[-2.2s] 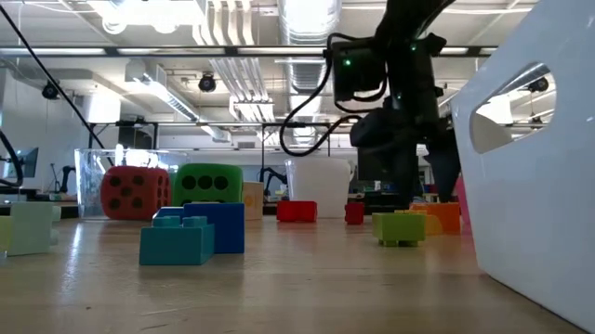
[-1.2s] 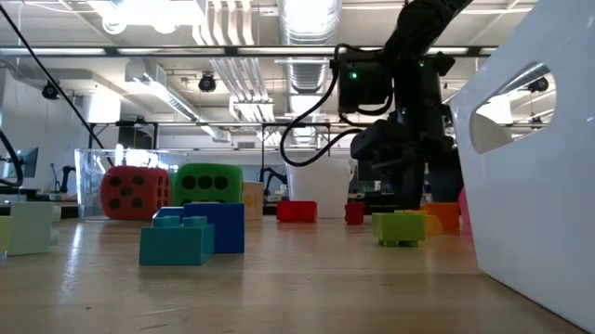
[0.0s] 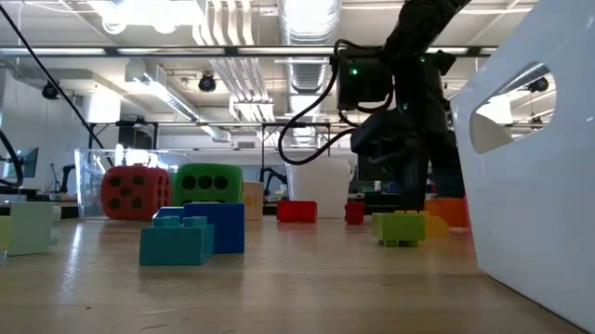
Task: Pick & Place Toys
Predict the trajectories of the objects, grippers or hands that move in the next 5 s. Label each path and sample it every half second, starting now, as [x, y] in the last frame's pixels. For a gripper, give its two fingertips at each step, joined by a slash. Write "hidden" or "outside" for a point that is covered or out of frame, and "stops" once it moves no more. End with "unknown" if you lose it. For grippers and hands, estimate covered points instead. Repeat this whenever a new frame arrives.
orange toy brick: [444, 212] [444, 206] [439, 113] [534, 78] hidden hidden hidden hidden hidden hidden hidden
robot's right gripper: [423, 228]/[453, 231] [420, 217]/[447, 223] [432, 111]/[457, 128] [541, 71]/[570, 84] outside outside outside outside outside outside outside

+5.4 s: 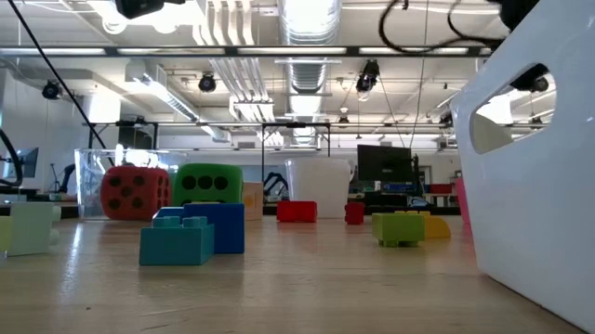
curved yellow toy brick: [422, 225] [422, 225] [422, 225] [422, 225] [420, 225] [416, 211] [453, 97] [536, 87] hidden hidden hidden
robot's left gripper: [183, 2]/outside [181, 11]/outside [169, 23]/outside [169, 23]/outside [170, 23]/outside [168, 25]/outside [163, 27]/outside stops
robot's right gripper: outside [472, 18]/[453, 79] [459, 178]/[415, 184] [433, 223]/[399, 220] [447, 248]/[424, 243] [435, 226]/[423, 225] [480, 108]/[475, 118] [569, 91]/[575, 102] outside outside outside

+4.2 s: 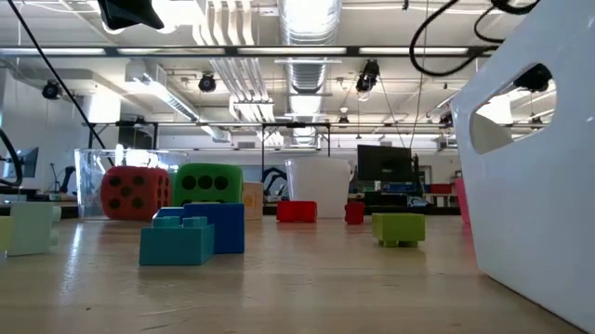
robot's left gripper: [163, 27]/outside [162, 28]/outside [162, 28]/outside [162, 28]/outside [163, 28]/outside [162, 50]/[174, 3] [174, 110]/[207, 89] [171, 154]/[224, 139] [185, 191]/[241, 180] [185, 212]/[240, 208] [191, 217]/[244, 215]
robot's right gripper: outside outside outside outside outside outside [534, 92]/[566, 95] [507, 50]/[536, 63] [498, 42]/[521, 58] stops

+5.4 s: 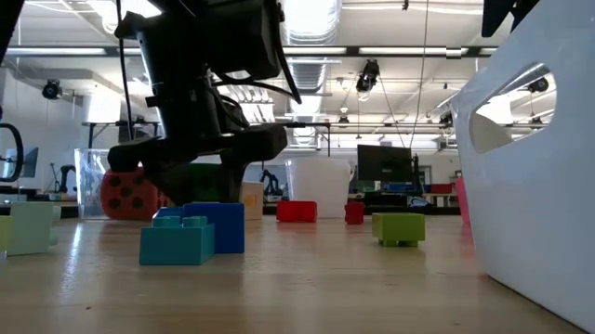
small yellow toy brick: hidden hidden [224, 156] [282, 3] hidden hidden hidden hidden hidden hidden hidden
robot's left gripper: [200, 221]/[235, 220] [200, 236]/[215, 236] [236, 178]/[249, 172] outside outside outside outside outside outside outside outside
robot's right gripper: [491, 41]/[514, 58] [491, 41]/[513, 58] [475, 29]/[493, 53] outside outside outside outside outside outside outside outside

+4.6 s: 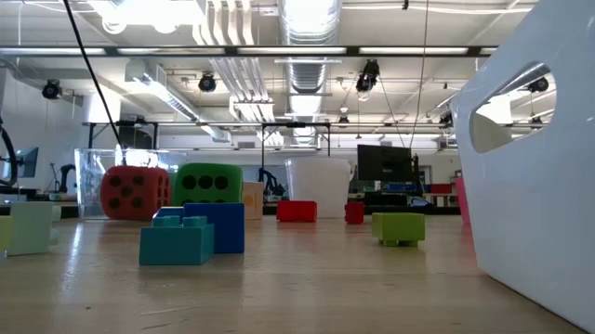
robot's left gripper: outside outside [257, 12]/outside [255, 11]/outside stops
robot's right gripper: outside outside [507, 47]/[515, 54] [572, 114]/[573, 117] outside outside outside outside outside outside [580, 137]/[577, 144]

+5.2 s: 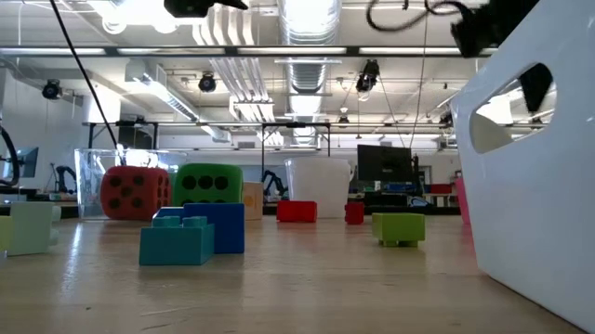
robot's left gripper: [246, 7]/outside [173, 3]/outside [33, 87]/[57, 15] [9, 183]/[10, 142] [32, 219]/[36, 210] [33, 240]/[30, 235] [32, 247]/[32, 246] [51, 246]/[41, 243] [46, 249]/[34, 247] [38, 251]/[24, 249] [20, 252]/[6, 250]
robot's right gripper: [535, 95]/[539, 114] [463, 71]/[457, 105] [458, 70]/[452, 103] stops

